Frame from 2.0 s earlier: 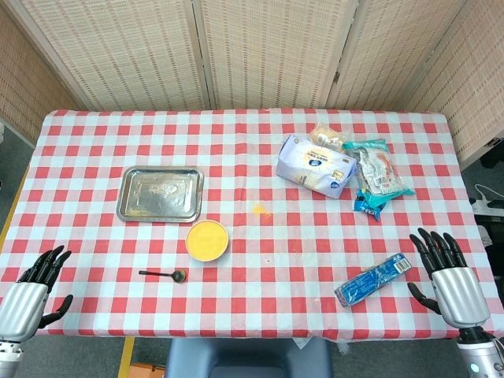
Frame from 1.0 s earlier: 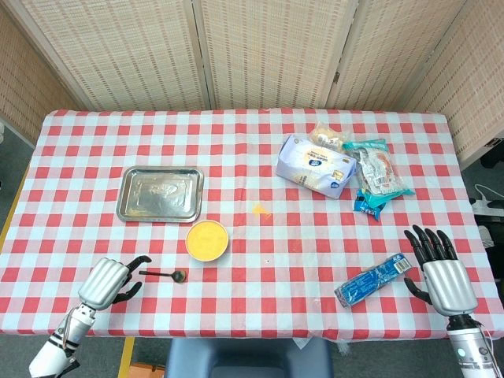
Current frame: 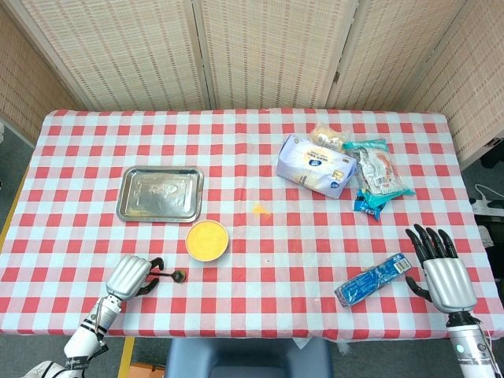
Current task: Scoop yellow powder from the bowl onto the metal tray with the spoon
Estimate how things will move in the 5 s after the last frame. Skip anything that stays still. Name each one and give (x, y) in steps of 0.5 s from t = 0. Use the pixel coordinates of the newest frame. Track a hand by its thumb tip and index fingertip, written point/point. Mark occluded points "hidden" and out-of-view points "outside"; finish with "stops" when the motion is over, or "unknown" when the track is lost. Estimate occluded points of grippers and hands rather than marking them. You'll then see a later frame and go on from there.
black spoon: (165, 276) (165, 276) (165, 276) (162, 278) (154, 277) (150, 268) (166, 244) (192, 238) (196, 235) (191, 237) (187, 237)
left robot hand: (157, 280)/(161, 269) (159, 280)/(163, 271) (160, 278)/(162, 273) (158, 279)/(158, 275) (151, 279)/(150, 275) (145, 269)/(143, 265) (160, 244)/(159, 241) (187, 238)/(187, 235) (192, 235)/(193, 232) (186, 239)/(188, 234) (182, 239)/(188, 228)
right robot hand: (408, 278)/(407, 230) (408, 278)/(408, 230) (409, 278)/(408, 230) (409, 278)/(408, 231) (407, 280)/(407, 232) (406, 281)/(404, 233) (410, 278)/(410, 230) (412, 277)/(412, 229) (416, 275)/(418, 227) stops

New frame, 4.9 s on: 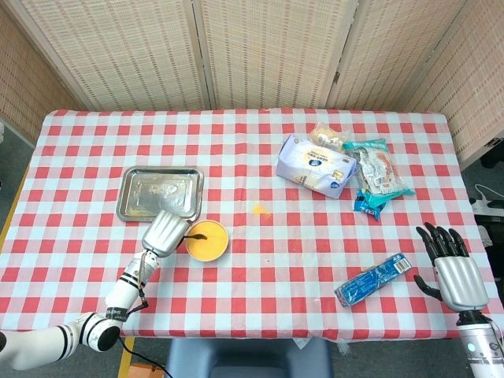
left robot hand: (183, 239)/(185, 233) (179, 242)/(198, 208) (164, 243)/(182, 207) (139, 251)/(151, 226) (145, 243)/(151, 230) (150, 238)/(154, 230) (156, 236)/(159, 229) stops
right robot hand: (416, 276)/(417, 228) (417, 276)/(418, 228) (414, 277)/(416, 229) (406, 282)/(405, 234) stops

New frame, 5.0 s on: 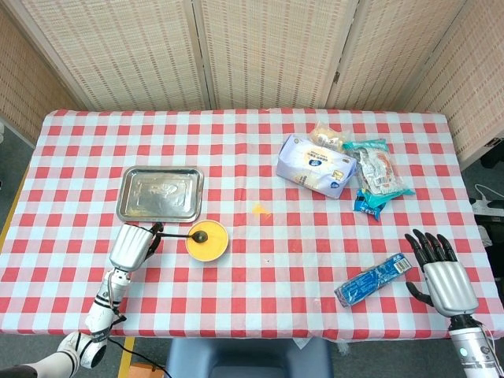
black spoon: (185, 236) (185, 237) (184, 238) (182, 241) (180, 245) (176, 252) (186, 252) (194, 250) (194, 245) (194, 237) (192, 228)
left robot hand: (159, 237)/(161, 232) (160, 239)/(161, 235) (158, 240)/(159, 236) (156, 243)/(157, 239) (153, 246)/(154, 242) (150, 252)/(151, 248) (161, 251)/(161, 247) (169, 246)/(170, 243) (170, 241)/(171, 237) (171, 232)/(172, 229) (169, 225)/(170, 222)
right robot hand: (408, 283)/(406, 235) (408, 283)/(406, 235) (408, 283)/(406, 235) (407, 284)/(406, 236) (407, 285)/(405, 237) (406, 285)/(405, 237) (409, 284)/(408, 235) (410, 283)/(409, 235) (414, 281)/(414, 233) stops

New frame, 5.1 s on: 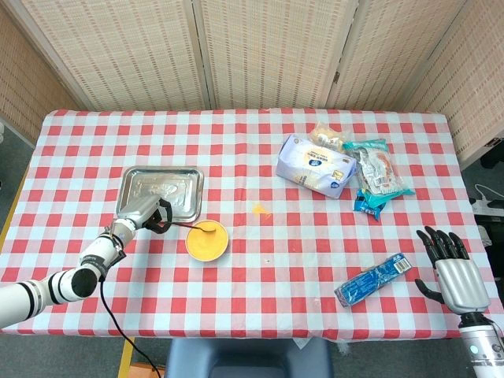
black spoon: (192, 227) (191, 244) (187, 246) (188, 236) (188, 238) (186, 237) (185, 229) (186, 236) (185, 243) (186, 228) (187, 230)
left robot hand: (169, 224)/(169, 220) (165, 240)/(166, 238) (162, 243)/(163, 240) (165, 232)/(166, 229) (164, 233)/(164, 230) (162, 233)/(163, 230) (162, 226)/(162, 223) (161, 235)/(162, 233) (160, 239)/(160, 237) (161, 227)/(162, 224) (164, 229)/(165, 226)

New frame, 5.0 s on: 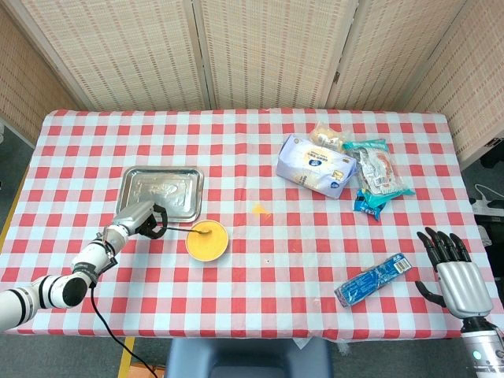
black spoon: (187, 230) (187, 235) (187, 244) (185, 245) (185, 249) (185, 237) (186, 236) (186, 236) (186, 237) (187, 240) (179, 228)
left robot hand: (164, 229)/(165, 226) (163, 236)/(164, 233) (162, 242)/(162, 240) (159, 242)/(160, 240) (160, 244)/(161, 242) (161, 231)/(162, 228) (162, 230)/(163, 228) (162, 229)/(163, 227) (163, 231)/(164, 229) (162, 235)/(163, 232) (153, 225)/(154, 223)

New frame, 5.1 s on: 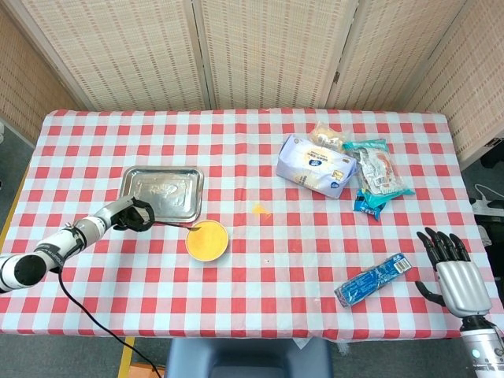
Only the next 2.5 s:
black spoon: (177, 225) (169, 206) (169, 196) (171, 205) stops
left robot hand: (150, 223)/(152, 220) (143, 206)/(145, 203) (146, 196)/(148, 192) (151, 193)/(154, 174) (142, 210)/(143, 178) (130, 241)/(133, 198)

